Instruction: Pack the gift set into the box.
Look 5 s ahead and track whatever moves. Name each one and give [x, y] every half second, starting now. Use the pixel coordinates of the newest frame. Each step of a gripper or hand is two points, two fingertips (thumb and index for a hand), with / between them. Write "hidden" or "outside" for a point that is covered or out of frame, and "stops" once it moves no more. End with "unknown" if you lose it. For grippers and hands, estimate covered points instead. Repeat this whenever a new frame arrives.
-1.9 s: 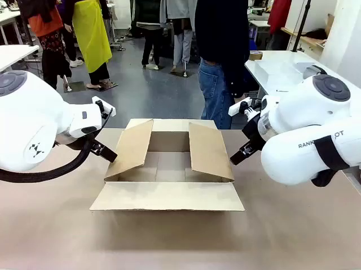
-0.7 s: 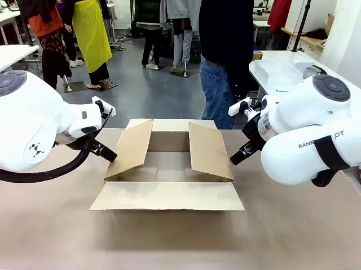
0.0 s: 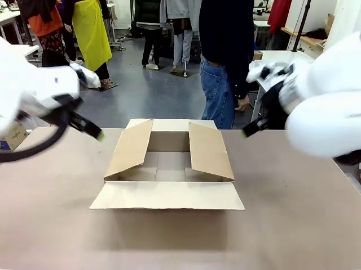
small white box: hidden [303, 67] [303, 67] [303, 67] [295, 52] [272, 61] [270, 69] hidden hidden hidden hidden
hand on the right: outside outside [258, 51]/[262, 49] [307, 62]/[314, 57] [297, 51]/[305, 45] [271, 62]/[283, 56] [269, 68]/[279, 62] [263, 63]/[271, 60] outside outside outside
robot's left gripper: [100, 137]/[79, 125] [69, 109]/[48, 99] [12, 121]/[20, 127] outside outside [72, 119]/[66, 127] [101, 122]/[87, 127] [144, 125]/[116, 123] [147, 125]/[118, 123] [165, 139]/[137, 135] [161, 138]/[132, 133]
robot's right gripper: [266, 122]/[244, 133] [295, 103]/[270, 110] [350, 132]/[342, 113] outside outside [277, 144]/[253, 135] [252, 150]/[227, 146] [223, 153]/[197, 147] stops

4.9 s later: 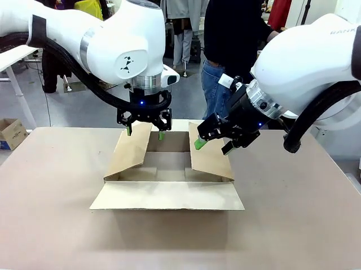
robot's left gripper: [160, 138]/[132, 134] [153, 140]/[124, 135] [154, 149]/[126, 143] [146, 142]/[118, 137] [135, 130]/[106, 125] [115, 127]/[84, 124] [104, 132]/[74, 133] [93, 142]/[65, 144] stops
robot's right gripper: [223, 153]/[197, 147] [223, 153]/[197, 147] [223, 153]/[197, 147] [223, 153]/[197, 147] [223, 153]/[197, 147] [223, 153]/[197, 147] [223, 153]/[197, 147] [223, 153]/[197, 147] [223, 153]/[197, 147] [217, 156]/[189, 155] [214, 147]/[184, 150]

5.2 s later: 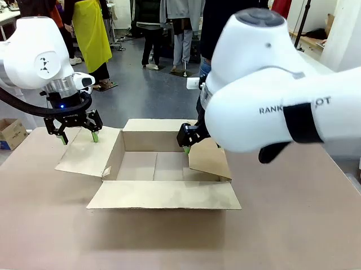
white plastic basket: hidden [278, 73] hidden hidden hidden hidden hidden hidden hidden [234, 73] [209, 77]
grey zippered pencil case: hidden hidden hidden hidden hidden hidden hidden hidden hidden [229, 73] [201, 77]
hand on the left: outside outside outside outside outside outside [258, 46]/[254, 54] [243, 50]/[241, 59] [224, 55]/[224, 66] [202, 59]/[202, 69] [175, 60]/[170, 69]
hand on the right: outside outside [262, 59]/[271, 57] [267, 58]/[275, 55] outside outside [270, 41]/[277, 42] [265, 46]/[272, 49] [259, 53]/[267, 59] [252, 59]/[259, 68] [243, 66]/[248, 76]
robot's right gripper: [218, 144]/[187, 149] [205, 135]/[176, 138] [208, 147]/[180, 152] [219, 139]/[192, 145] [235, 122]/[206, 126] [271, 145]/[240, 141] [278, 155]/[248, 149] stops

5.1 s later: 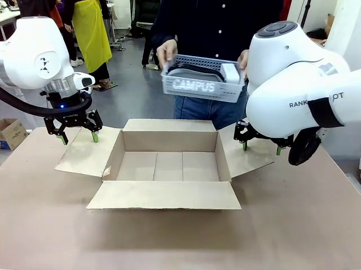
white plastic basket: [204, 78] [174, 112] [164, 145] [165, 160] stops
grey zippered pencil case: [195, 78] [165, 116] [154, 154] [156, 172] stops
small white box: [230, 77] [207, 110] [197, 144] [197, 161] [197, 161] [197, 161] [197, 161] [197, 161] [197, 161] hidden hidden
hand on the left: [170, 60]/[164, 69] [143, 90]/[128, 100] [139, 124]/[117, 135] [144, 141]/[120, 154] outside outside [136, 124]/[130, 130] [119, 117]/[120, 130] [110, 120]/[116, 137] [103, 150]/[109, 168] [95, 169]/[97, 191]
hand on the right: [241, 67]/[245, 78] [218, 97]/[224, 109] [205, 124]/[216, 142] [202, 135]/[216, 155] [211, 131]/[219, 141] [215, 128]/[220, 136] [211, 127]/[216, 135] [234, 120]/[230, 134] [240, 123]/[235, 135] [209, 135]/[220, 140] [198, 135]/[212, 139]
robot's left gripper: [95, 141]/[67, 143] [95, 141]/[67, 143] [95, 141]/[67, 143] [95, 141]/[67, 143] [95, 141]/[67, 143] [58, 125]/[40, 137] [39, 136]/[39, 154] [31, 128]/[28, 145] [33, 131]/[29, 148] stops
robot's right gripper: [278, 153]/[247, 147] [278, 153]/[247, 147] [278, 153]/[247, 147] [278, 153]/[247, 147] [278, 153]/[247, 147] [312, 145]/[285, 124] [323, 172]/[309, 142] [332, 160]/[317, 129] stops

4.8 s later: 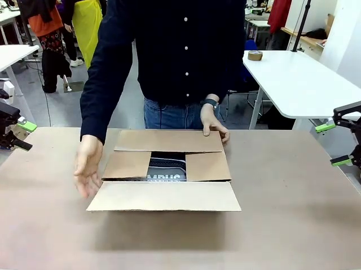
brown cardboard box: [166, 168] [168, 167] [174, 170] stops
hand on the left: [75, 174]/[85, 197] [126, 160]/[114, 183] [144, 137]/[123, 145] [155, 129]/[134, 135] [157, 129]/[136, 138] stops
hand on the right: [206, 135]/[223, 141] [184, 135]/[195, 138] [196, 146]/[210, 153] [200, 151]/[214, 163] [198, 134]/[211, 147] [198, 130]/[211, 143] stops
robot's left gripper: [33, 131]/[29, 148] [33, 131]/[29, 148] [33, 131]/[29, 148] [33, 131]/[29, 148] [78, 120]/[78, 126] [117, 121]/[119, 120] [123, 116]/[128, 108] [102, 146]/[124, 130] [124, 144]/[137, 128] [148, 156]/[157, 139] [147, 151]/[151, 132]
robot's right gripper: [332, 162]/[317, 131] [332, 162]/[317, 131] [332, 162]/[317, 131] [332, 162]/[317, 131] [276, 148]/[259, 126] [221, 144]/[205, 132] [192, 124]/[186, 125] [193, 113]/[196, 120] [197, 121]/[201, 133] [193, 131]/[197, 149] [190, 136]/[194, 154]

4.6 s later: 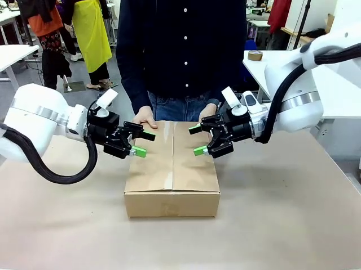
brown tape roll: [255, 56] [255, 56] [255, 56] [255, 56] [255, 56] [255, 56] [257, 54] [248, 51] [216, 56] [187, 71] [183, 80]
hand on the left: [156, 127]/[135, 141] [156, 128]/[135, 141] [156, 128]/[135, 141] [156, 128]/[135, 141] [152, 119]/[138, 126] [194, 124]/[190, 132] [203, 113]/[203, 118] [219, 78]/[224, 78] [218, 55]/[219, 56] [177, 64]/[175, 70] [165, 53]/[161, 59]
hand on the right: [198, 130]/[211, 142] [198, 130]/[211, 142] [198, 130]/[211, 142] [198, 130]/[211, 142] [200, 118]/[208, 125] [226, 100]/[231, 101] [255, 57]/[260, 54] [249, 48]/[250, 50] [221, 55]/[219, 58] [187, 67]/[190, 61] [186, 74]/[186, 66]
robot's left gripper: [146, 154]/[155, 138] [148, 152]/[150, 132] [149, 163]/[152, 144] stops
robot's right gripper: [190, 133]/[194, 151] [188, 139]/[193, 157] [188, 146]/[192, 163] stops

